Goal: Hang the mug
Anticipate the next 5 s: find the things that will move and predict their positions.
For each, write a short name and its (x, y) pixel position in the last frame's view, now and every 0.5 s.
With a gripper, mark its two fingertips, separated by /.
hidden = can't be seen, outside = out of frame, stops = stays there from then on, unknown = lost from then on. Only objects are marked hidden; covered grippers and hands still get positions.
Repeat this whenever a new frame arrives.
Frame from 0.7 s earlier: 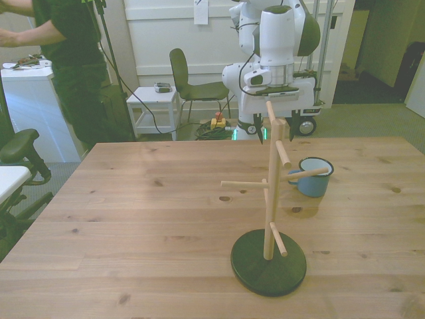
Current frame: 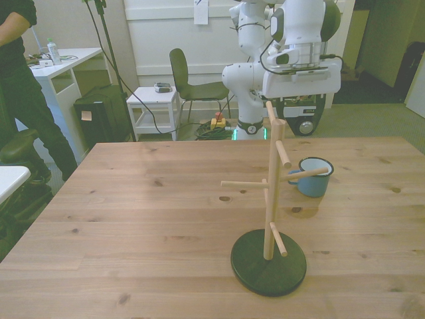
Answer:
blue enamel mug: (313, 177) (313, 177) (313, 177) (313, 177) (313, 177) (313, 177) (305, 174) (293, 147) (281, 102) (265, 80) (270, 77)
robot gripper: (282, 131)/(315, 129) (295, 149)/(327, 148) (308, 167)/(339, 167) (313, 175)/(345, 176) (317, 179)/(343, 180) (320, 180)/(333, 181) (316, 178)/(321, 179) (306, 150)/(309, 151) (294, 103)/(298, 104) (280, 83)/(284, 84) (286, 80)/(291, 82)

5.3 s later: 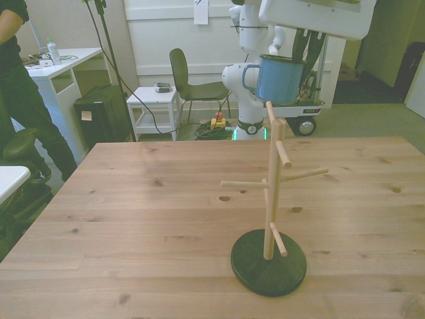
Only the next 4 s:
blue enamel mug: (278, 79) (288, 88) (294, 92) (301, 98) (300, 98) (301, 107) (295, 117) (281, 129) (280, 142)
robot gripper: (294, 82)/(299, 84) (304, 92)/(310, 93) (312, 96)/(318, 98) (321, 103)/(327, 104) (319, 103)/(326, 104) (320, 114)/(326, 115) (317, 123)/(323, 125) (309, 126)/(320, 127) (300, 118)/(327, 122)

